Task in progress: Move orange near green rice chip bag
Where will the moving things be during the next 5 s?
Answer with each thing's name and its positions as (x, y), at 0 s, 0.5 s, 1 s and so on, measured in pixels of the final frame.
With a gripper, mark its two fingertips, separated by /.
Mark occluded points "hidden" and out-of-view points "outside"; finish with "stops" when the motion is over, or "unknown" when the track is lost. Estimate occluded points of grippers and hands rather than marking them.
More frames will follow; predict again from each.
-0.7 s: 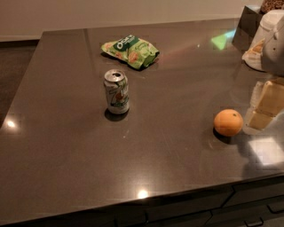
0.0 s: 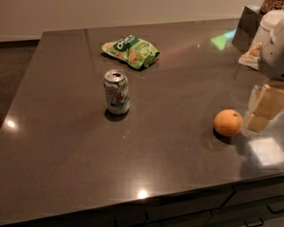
orange: (228, 123) (228, 123) (228, 123) (228, 123) (228, 123) (228, 123) (225, 115) (220, 103) (211, 90) (198, 79) (186, 71)
robot gripper: (248, 133)/(240, 61) (243, 136)/(232, 69) (242, 139)/(228, 76) (243, 142)/(225, 82) (242, 147)/(222, 90) (232, 139)/(220, 105) (225, 129)/(217, 103) (220, 116)/(213, 93) (209, 102)/(205, 82) (194, 89)/(195, 72) (180, 80)/(185, 65)

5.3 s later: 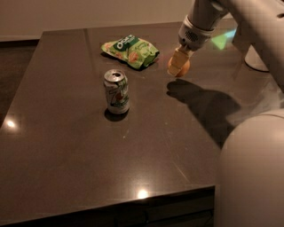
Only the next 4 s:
orange: (179, 66) (173, 63) (167, 60) (160, 60) (154, 62) (151, 63) stops
robot gripper: (172, 74)/(179, 61) (165, 70)/(174, 57) (160, 66)/(169, 55) (153, 66)/(162, 55) (146, 68)/(155, 57) (144, 69)/(153, 58) (142, 69)/(151, 59) (142, 73)/(155, 57) (142, 78)/(158, 56)

